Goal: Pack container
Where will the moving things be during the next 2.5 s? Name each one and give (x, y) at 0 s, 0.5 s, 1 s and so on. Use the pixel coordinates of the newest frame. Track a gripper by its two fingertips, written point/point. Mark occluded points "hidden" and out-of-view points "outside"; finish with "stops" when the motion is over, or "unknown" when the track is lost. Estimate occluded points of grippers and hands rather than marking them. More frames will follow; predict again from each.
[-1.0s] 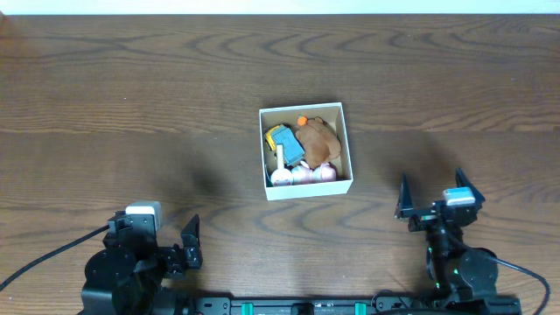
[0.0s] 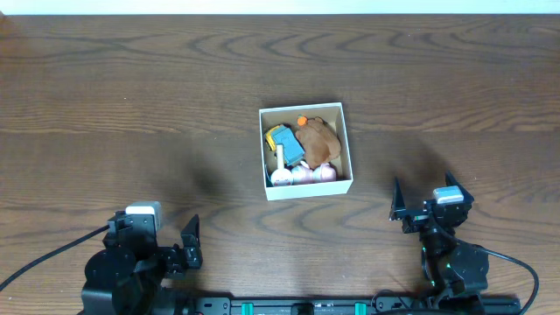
robot's left gripper: (145, 217)/(196, 218) (142, 223)/(192, 221) (146, 192)/(192, 190) (145, 178)/(192, 177) stops

